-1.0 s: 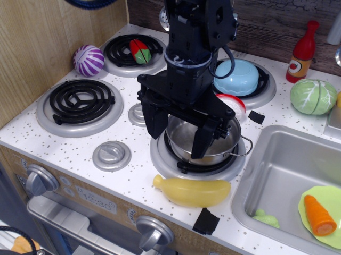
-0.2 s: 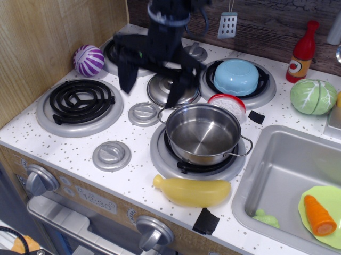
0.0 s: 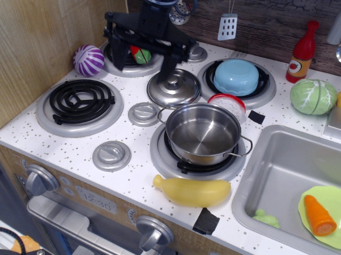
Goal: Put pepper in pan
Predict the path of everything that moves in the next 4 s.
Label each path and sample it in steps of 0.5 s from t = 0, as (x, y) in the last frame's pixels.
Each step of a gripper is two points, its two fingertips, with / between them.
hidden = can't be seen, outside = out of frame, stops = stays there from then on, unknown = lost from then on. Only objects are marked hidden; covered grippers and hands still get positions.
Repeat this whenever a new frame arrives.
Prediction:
red toy pepper with green stem: (140, 52) (140, 52) (140, 52) (141, 52) (140, 53) (140, 55) (167, 52) (192, 80) (210, 118)
black robot gripper: (119, 70)/(161, 82) (118, 46)/(155, 55) (126, 43)/(158, 48) (134, 51)/(165, 56) (135, 59)/(161, 62) (135, 66)/(158, 69) (164, 67)/(188, 70) (191, 96)/(216, 97) (209, 132)/(237, 131)

